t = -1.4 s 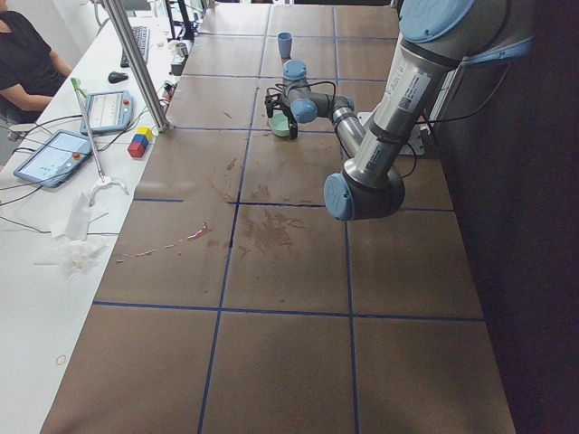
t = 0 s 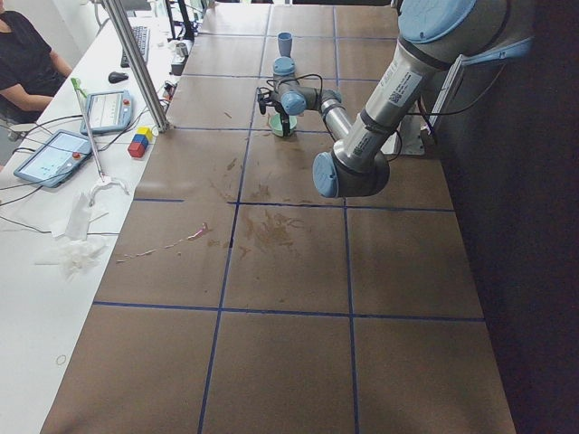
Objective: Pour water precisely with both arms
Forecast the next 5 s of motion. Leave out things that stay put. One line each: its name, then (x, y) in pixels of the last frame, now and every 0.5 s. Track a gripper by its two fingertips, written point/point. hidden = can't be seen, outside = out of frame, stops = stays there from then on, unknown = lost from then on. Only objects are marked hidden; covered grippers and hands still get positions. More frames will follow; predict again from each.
light green bowl: (282, 125) (282, 125) (282, 125) (282, 124) (280, 121) (279, 119) (276, 127) (274, 137) (274, 166) (276, 198) (277, 225)
robot's left gripper: (286, 136)/(283, 120) (286, 137)/(284, 123) (287, 137)/(286, 128) (287, 137)/(286, 130) (286, 135)/(286, 134) (283, 130)/(283, 130) (278, 134)/(278, 134) (276, 148)/(276, 148) (276, 176)/(276, 175) (275, 209)/(275, 208) (275, 239)/(275, 238)
robot's right gripper: (294, 5)/outside (298, 1)/outside outside outside outside outside outside outside outside stops

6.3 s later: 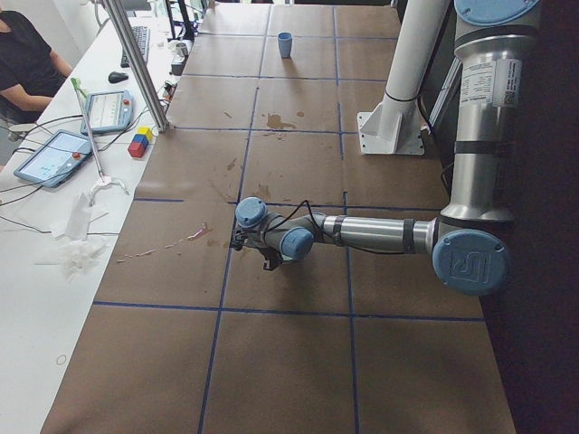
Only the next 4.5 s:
robot's left gripper: (281, 263)/(281, 261) (276, 269)/(278, 260) (254, 277)/(261, 254) (240, 296)/(245, 265) (252, 308)/(257, 275) (268, 314)/(271, 280) (270, 312)/(274, 280) (275, 307)/(280, 275) (279, 308)/(284, 276) (279, 304)/(285, 272)

